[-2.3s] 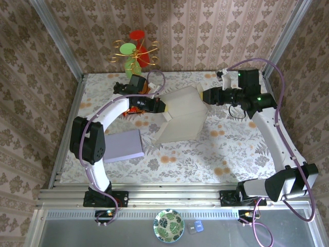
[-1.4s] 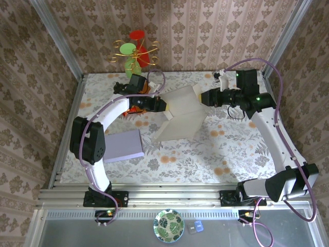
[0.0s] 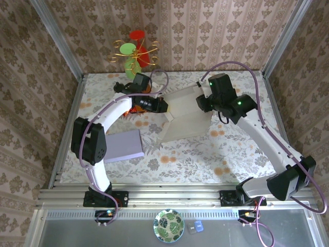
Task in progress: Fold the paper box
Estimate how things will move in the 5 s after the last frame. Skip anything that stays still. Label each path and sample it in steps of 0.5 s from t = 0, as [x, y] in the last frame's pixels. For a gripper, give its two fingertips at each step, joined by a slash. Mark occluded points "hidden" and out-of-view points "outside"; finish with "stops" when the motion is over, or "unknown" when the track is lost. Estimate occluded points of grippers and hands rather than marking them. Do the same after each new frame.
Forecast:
white paper box: [186, 114] [192, 114] [197, 115] [200, 116] [202, 117] [203, 117] [198, 129] [196, 137] [195, 138] [194, 139] [193, 140]
robot's left gripper: [168, 110]/[169, 110] [171, 111]/[172, 111] [173, 113]/[174, 113] [177, 115]/[178, 115] [178, 115]/[179, 115] [179, 116]/[180, 116] [177, 123]/[178, 123] [178, 132]/[180, 132] [178, 130]/[180, 130] [178, 129]/[179, 129] [175, 129]/[175, 129]
robot's right gripper: [200, 99]/[206, 96] [210, 98]/[211, 98] [213, 99]/[214, 99] [219, 101]/[219, 101] [220, 102]/[221, 102] [221, 103]/[223, 103] [219, 115]/[219, 115] [219, 131]/[219, 131] [219, 132]/[219, 132] [218, 132]/[219, 132] [215, 134]/[216, 134]

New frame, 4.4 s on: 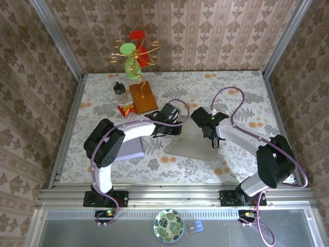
white paper box: [194, 139] [193, 140] [193, 140] [193, 139] [193, 139] [194, 139] [197, 137] [203, 132] [208, 131] stops
robot's left gripper: [179, 129]/[179, 130] [175, 129]/[176, 129] [171, 128]/[176, 129] [175, 124]/[180, 124] [174, 125]/[178, 126] [176, 127]/[177, 127] [174, 117]/[181, 118] [157, 101]/[164, 100] [166, 128]/[171, 127] [174, 132]/[178, 131] [174, 126]/[179, 126]
robot's right gripper: [219, 132]/[219, 132] [216, 133]/[217, 133] [215, 134]/[216, 134] [216, 135]/[216, 135] [216, 135]/[216, 135] [216, 136]/[216, 136] [216, 138]/[217, 138] [218, 147]/[218, 148] [211, 151]/[211, 151] [207, 147]/[207, 154] [212, 128]/[215, 139]

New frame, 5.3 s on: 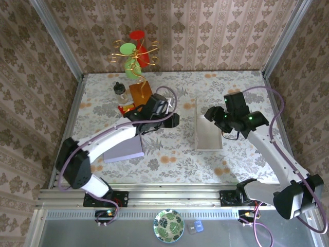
white paper box: [208, 132] [208, 132] [207, 132] [206, 131] [201, 125] [201, 124] [201, 124] [201, 123] [201, 121] [199, 118] [198, 114]
robot's left gripper: [173, 120]/[178, 120] [165, 124]/[170, 126] [164, 129]/[168, 131] [163, 131]/[167, 134] [164, 135]/[169, 138] [165, 122]/[171, 126] [170, 113]/[176, 116] [175, 107]/[180, 111] [180, 107]/[181, 108] [181, 105]/[182, 105] [179, 105]/[179, 105]
robot's right gripper: [207, 116]/[216, 123] [193, 118]/[203, 120] [195, 116]/[195, 116] [205, 111]/[205, 111] [201, 104]/[201, 106] [213, 90]/[217, 96] [226, 117]/[234, 117] [223, 116]/[230, 114] [223, 110]/[225, 110] [223, 110]/[223, 109] [218, 106]/[218, 106]

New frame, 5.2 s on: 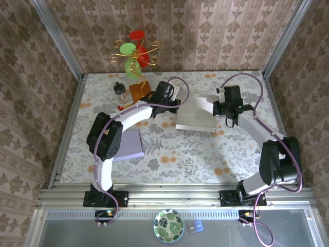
white paper box: [197, 112] [194, 115] [192, 117] [189, 118] [186, 118] [185, 118] [184, 117] [184, 116] [184, 115] [186, 113] [188, 110]
robot's left gripper: [178, 104]/[179, 104] [177, 103]/[177, 103] [177, 108]/[177, 108] [177, 121]/[177, 121] [168, 109]/[175, 111] [157, 95]/[164, 98] [165, 97]/[171, 101] [166, 94]/[170, 96] [170, 94]/[173, 96] [171, 97]/[172, 97] [171, 94]/[172, 94]
robot's right gripper: [216, 105]/[216, 105] [213, 105]/[214, 105] [213, 114]/[213, 114] [208, 119]/[209, 119] [209, 120]/[209, 120] [209, 116]/[209, 115] [206, 115]/[207, 115] [207, 114]/[207, 114] [207, 113]/[207, 113] [207, 110]/[207, 110] [207, 104]/[207, 104]

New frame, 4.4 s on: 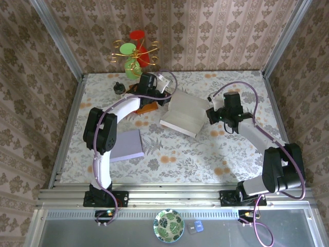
white paper box: [186, 114] [187, 111] [188, 111] [189, 115] [191, 121] [194, 128] [195, 131] stops
robot's left gripper: [172, 97]/[172, 97] [171, 94]/[171, 94] [172, 94]/[172, 94] [172, 101]/[173, 101] [173, 110]/[174, 110] [179, 115]/[179, 115] [181, 116]/[182, 117] stops
robot's right gripper: [207, 111]/[207, 111] [207, 106]/[207, 106] [207, 100]/[207, 100] [207, 109]/[207, 109] [207, 117]/[209, 117] [205, 125]/[214, 127] [200, 134]/[213, 139] [200, 130]/[211, 137] [222, 110]/[229, 120] [217, 124]/[223, 133] [214, 126]/[219, 134]

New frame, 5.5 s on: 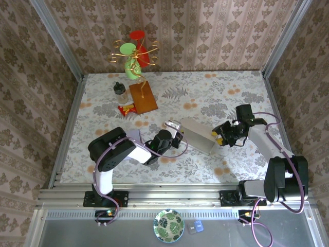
white paper box: [196, 136] [196, 136] [195, 136] [195, 135] [195, 136] [195, 136] [195, 136] [195, 135] [194, 135] [192, 133] [188, 132]
robot's left gripper: [178, 128]/[182, 130] [177, 131]/[181, 132] [168, 104]/[174, 104] [174, 119]/[180, 120] [172, 126]/[178, 126] [174, 128]/[178, 129] [173, 127]/[178, 128] [174, 127]/[180, 127] [176, 130]/[180, 130] [174, 129]/[175, 129] [171, 127]/[171, 127]
robot's right gripper: [213, 134]/[216, 140] [212, 135]/[215, 140] [212, 136]/[216, 142] [211, 137]/[217, 144] [210, 138]/[217, 144] [210, 138]/[215, 143] [210, 138]/[215, 141] [210, 135]/[216, 141] [207, 134]/[214, 140] [205, 131]/[211, 138] [202, 131]/[208, 138]

